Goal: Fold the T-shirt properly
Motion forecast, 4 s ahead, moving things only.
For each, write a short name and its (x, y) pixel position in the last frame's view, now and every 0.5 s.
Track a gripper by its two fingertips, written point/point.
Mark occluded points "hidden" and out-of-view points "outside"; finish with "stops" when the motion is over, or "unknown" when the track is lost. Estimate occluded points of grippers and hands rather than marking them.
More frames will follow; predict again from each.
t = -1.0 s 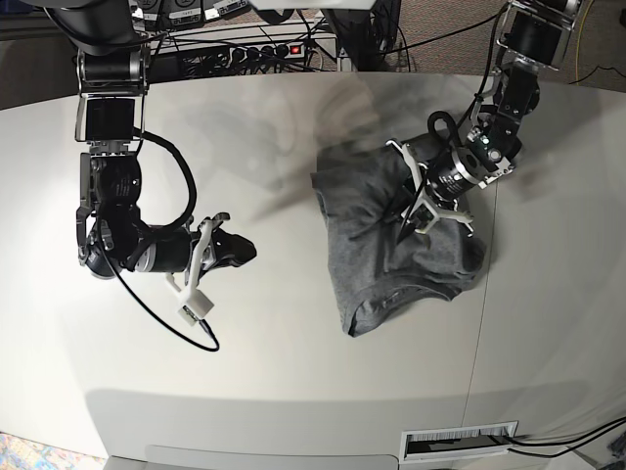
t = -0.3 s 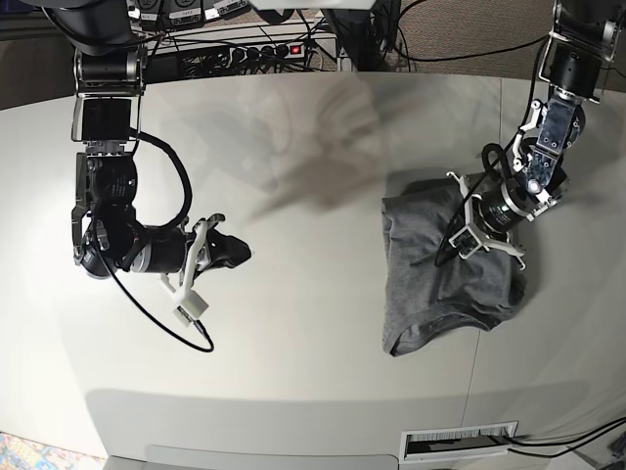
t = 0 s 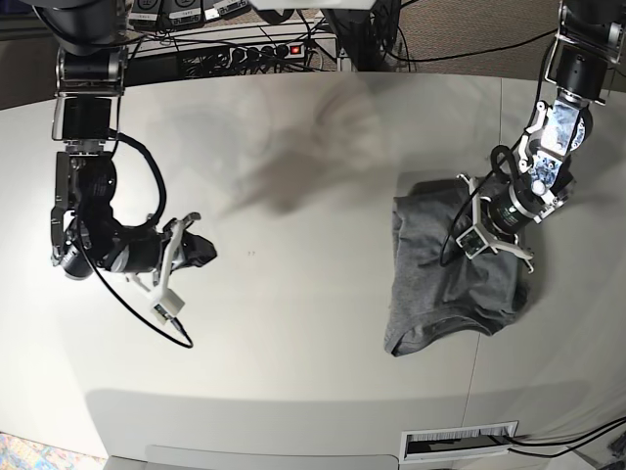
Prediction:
grey T-shirt: (456, 265) (470, 275) stops
robot's left gripper: (461, 257)/(460, 256) (477, 268)/(476, 267) (469, 287)/(468, 286) (496, 194)/(495, 194) (515, 83)/(513, 83) outside outside outside (409, 8)/(409, 8)
robot's right gripper: (211, 243)/(210, 244) (158, 234)/(157, 234) (117, 207)/(116, 207) (115, 158)/(115, 158) (127, 76)/(126, 76) outside outside outside (237, 3)/(237, 3)

